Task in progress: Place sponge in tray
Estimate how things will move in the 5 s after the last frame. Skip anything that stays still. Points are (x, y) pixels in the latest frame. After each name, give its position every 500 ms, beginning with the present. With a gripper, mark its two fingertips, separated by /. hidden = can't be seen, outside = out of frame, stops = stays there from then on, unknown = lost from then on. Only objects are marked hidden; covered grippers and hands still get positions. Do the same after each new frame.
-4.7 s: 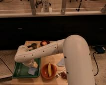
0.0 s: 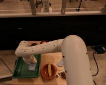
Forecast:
robot's right gripper: (32, 65)/(31, 65) (32, 65)/(31, 65) (31, 65)/(31, 65) (31, 65)/(31, 65) (31, 65)/(31, 65) (31, 65)/(31, 65) (31, 65)/(31, 65) (31, 65)/(31, 66) (31, 65)/(31, 66) (32, 65)/(30, 66) (35, 64)/(27, 67)

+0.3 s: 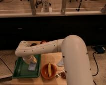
robot's right gripper: (32, 65)/(31, 65) (31, 65)/(31, 65) (31, 65)/(31, 65) (31, 65)/(31, 65) (31, 65)/(31, 65) (31, 65)/(31, 65) (31, 65)/(31, 65) (31, 65)/(31, 66) (32, 65)/(31, 66) (34, 65)/(28, 66) (36, 63)/(24, 67)

